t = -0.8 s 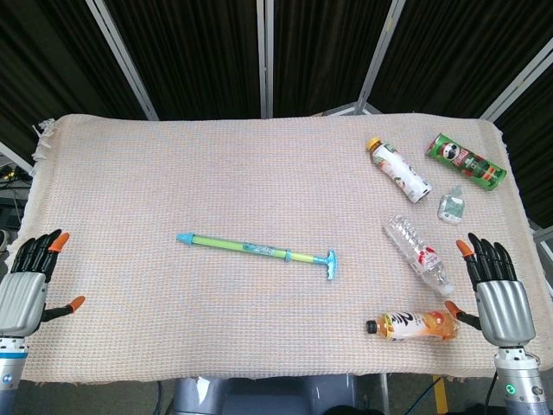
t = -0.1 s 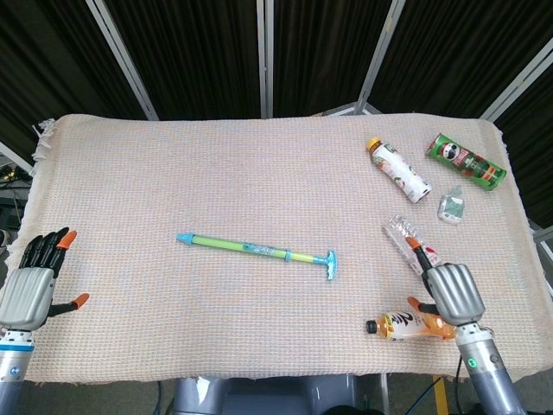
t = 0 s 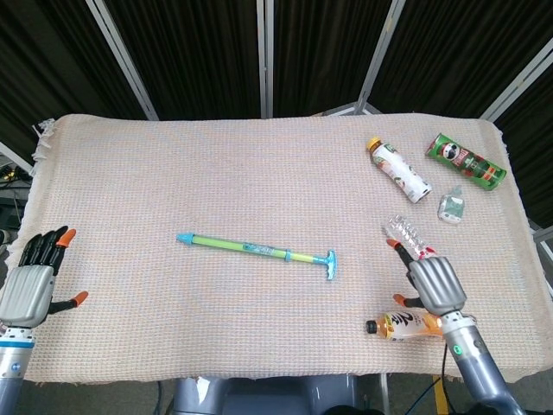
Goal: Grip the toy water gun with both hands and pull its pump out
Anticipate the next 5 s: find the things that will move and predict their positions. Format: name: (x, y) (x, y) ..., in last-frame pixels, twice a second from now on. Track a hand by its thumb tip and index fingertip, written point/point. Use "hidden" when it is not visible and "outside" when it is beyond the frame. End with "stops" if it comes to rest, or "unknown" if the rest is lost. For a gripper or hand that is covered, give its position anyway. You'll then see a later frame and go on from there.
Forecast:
green and blue toy water gun: (257, 251) (257, 251) (257, 251) (257, 251) (256, 254) (257, 258) (260, 259) (262, 259) (265, 258) (268, 255) (269, 249)
left robot hand: (87, 293)/(74, 230) (86, 291)/(75, 230) (86, 290)/(75, 229) (86, 290)/(75, 228) (90, 287)/(80, 226) (128, 278)/(127, 230) (177, 269)/(186, 239) (202, 269)/(210, 248) (208, 266)/(215, 250) (203, 260)/(208, 247) (181, 254)/(184, 241)
right robot hand: (395, 296)/(387, 241) (334, 275)/(329, 248) (323, 270)/(319, 250) (319, 269)/(316, 253) (320, 268)/(317, 256) (324, 268)/(321, 258) (327, 268)/(324, 258) (329, 266)/(326, 256) (330, 265)/(329, 255) (337, 261)/(336, 252) (355, 255)/(354, 246)

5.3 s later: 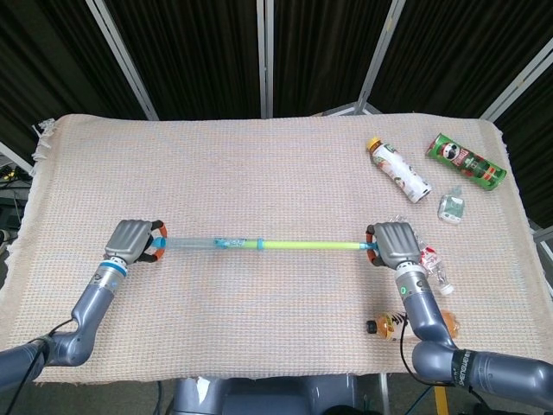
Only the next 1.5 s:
left robot hand: (162, 250)/(165, 237) (147, 247)/(150, 231) (138, 248)/(143, 210) (118, 253)/(111, 194)
right robot hand: (369, 251)/(369, 242) (382, 250)/(382, 233) (383, 262)/(380, 208) (393, 261)/(393, 201)

